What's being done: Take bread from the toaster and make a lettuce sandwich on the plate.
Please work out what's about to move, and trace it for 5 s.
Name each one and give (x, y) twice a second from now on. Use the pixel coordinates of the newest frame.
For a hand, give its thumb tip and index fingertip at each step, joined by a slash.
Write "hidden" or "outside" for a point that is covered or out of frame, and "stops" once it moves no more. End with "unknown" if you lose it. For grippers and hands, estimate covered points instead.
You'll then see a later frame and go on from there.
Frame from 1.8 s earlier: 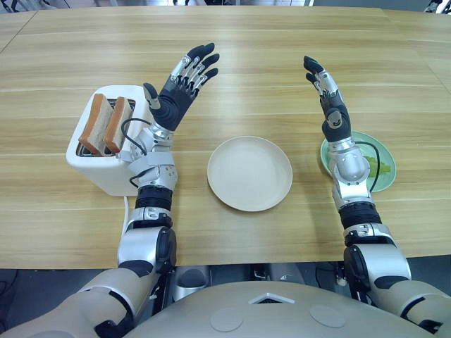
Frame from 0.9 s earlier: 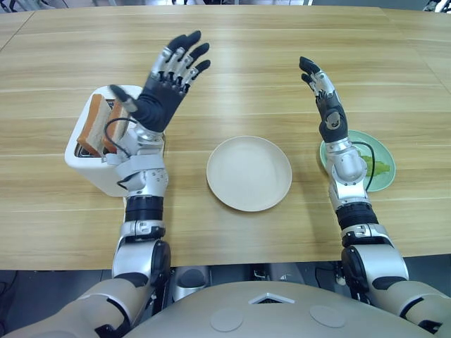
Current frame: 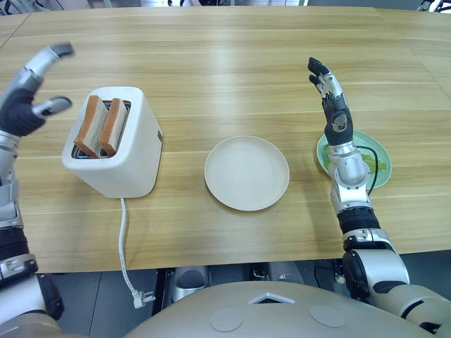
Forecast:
first bread slice: (95, 129) (95, 129) (95, 129) (95, 129) (94, 127) (98, 125) (98, 116) (82, 93) (80, 77) (132, 51) (222, 92)
second bread slice: (117, 130) (117, 130) (117, 130) (117, 130) (117, 130) (122, 130) (130, 132) stops
white toaster: (116, 140) (116, 140) (116, 140) (116, 140) (116, 140) (121, 140) (128, 141) stops
left robot hand: (70, 103)/(72, 49) (79, 118)/(77, 71) (89, 133)/(82, 93) (98, 148)/(87, 115) (97, 146)/(87, 119) (99, 144)/(89, 121) (92, 127)/(81, 107) (64, 96)/(51, 78) (57, 75)/(43, 57) (101, 43)/(88, 34) (198, 78)/(192, 68)
right robot hand: (340, 119)/(310, 58) (338, 120)/(308, 60) (337, 120)/(306, 61) (335, 121)/(304, 63) (336, 121)/(305, 62) (337, 121)/(305, 62) (337, 121)/(305, 63) (337, 121)/(306, 63) (338, 122)/(307, 64) (350, 120)/(323, 62) (367, 115)/(372, 73)

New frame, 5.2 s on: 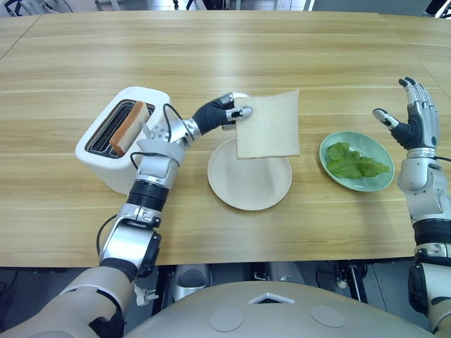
first bread slice: (268, 125) (254, 156) (254, 161) (254, 167) (254, 171) stops
green lettuce leaf: (354, 162) (354, 162) (352, 152) (350, 142) (348, 135) (342, 138) (337, 141) (333, 143) (333, 143) (336, 132) (299, 131)
left robot hand: (252, 111)/(249, 96) (247, 144)/(246, 130) (247, 140)/(248, 121) (248, 136)/(250, 112) (240, 130)/(244, 99) (198, 113)/(201, 75) (156, 96)/(159, 51) (122, 82)/(124, 31) (119, 80)/(121, 30) (121, 83)/(123, 33) (121, 111)/(115, 71)
right robot hand: (375, 112)/(401, 80) (339, 161)/(359, 144) (343, 156)/(356, 138) (347, 150)/(353, 132) (348, 146)/(350, 126) (336, 146)/(344, 125) (324, 145)/(339, 123) (315, 146)/(333, 125) (330, 150)/(338, 134) (337, 140)/(341, 127) (311, 136)/(312, 120)

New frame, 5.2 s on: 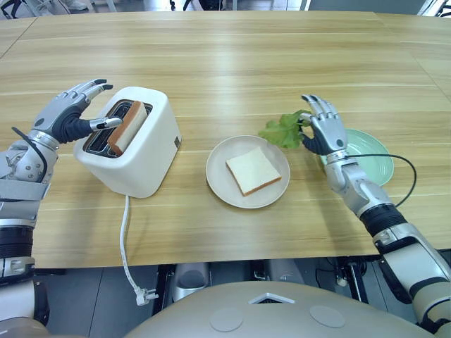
second bread slice: (130, 132) (130, 132) (130, 131) (131, 130) (130, 128) (124, 120) (114, 106) (105, 90) (179, 99) (254, 117) (259, 145)
green lettuce leaf: (285, 130) (262, 143) (248, 155) (254, 165) stops
left robot hand: (121, 122)/(112, 87) (130, 136)/(121, 101) (135, 143)/(127, 111) (129, 134)/(125, 108) (129, 129)/(124, 107) (118, 114)/(116, 97) (102, 93)/(100, 79) (87, 75)/(85, 62) (161, 81)/(162, 70) (241, 97)/(245, 88) (251, 127)/(253, 120)
right robot hand: (300, 134)/(301, 117) (274, 149)/(273, 133) (257, 164)/(254, 148) (266, 181)/(259, 163) (255, 185)/(253, 152) (254, 181)/(250, 142) (255, 179)/(251, 140) (255, 178)/(251, 139) (281, 152)/(290, 108) (301, 132)/(321, 83) (272, 160)/(279, 109)

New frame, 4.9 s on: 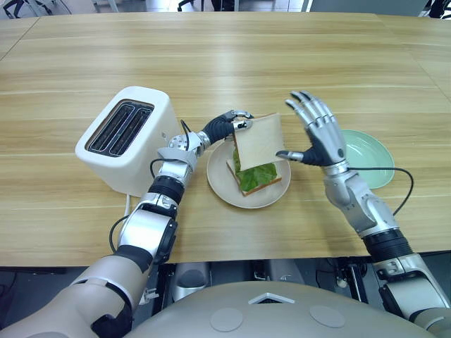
first bread slice: (254, 171) (254, 171) (254, 171) (254, 171) (254, 171) (254, 171) (254, 171) (254, 171) (254, 171) (253, 160) (240, 133)
second bread slice: (259, 142) (259, 160) (256, 166) (257, 169) (257, 164) (256, 163) (256, 163) (256, 163) (256, 163) (255, 153) (243, 125)
green lettuce leaf: (253, 165) (253, 165) (254, 168) (255, 171) (254, 168) (254, 168) (254, 168) (254, 168) (254, 168) (252, 157) (240, 130)
beige plate: (249, 173) (249, 173) (249, 173) (249, 173) (249, 171) (249, 170) (249, 170) (249, 170) (249, 170) (248, 159) (235, 132)
left robot hand: (251, 124)/(253, 117) (250, 139)/(255, 132) (249, 150)/(249, 143) (251, 154)/(250, 146) (249, 139)/(250, 131) (248, 113)/(256, 88) (236, 110)/(250, 77) (226, 152)/(247, 130) (213, 206)/(224, 201) (220, 202)/(226, 199) (228, 156)/(227, 147)
right robot hand: (277, 154)/(286, 101) (253, 186)/(248, 139) (252, 196)/(248, 157) (255, 203)/(252, 165) (256, 199)/(252, 162) (258, 197)/(254, 163) (262, 182)/(259, 157) (273, 166)/(270, 159) (275, 207)/(268, 202) (267, 208)/(262, 203) (258, 170)/(257, 161)

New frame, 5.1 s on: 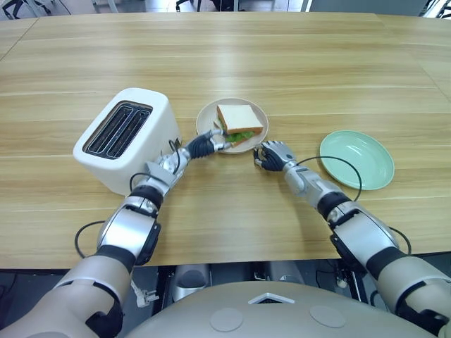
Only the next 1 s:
second bread slice: (240, 118) (240, 114) (240, 109)
left robot hand: (230, 145)/(227, 134) (199, 120)/(222, 97) (169, 94)/(216, 60)
right robot hand: (256, 161)/(256, 151) (293, 133)/(292, 106) (330, 106)/(328, 61)

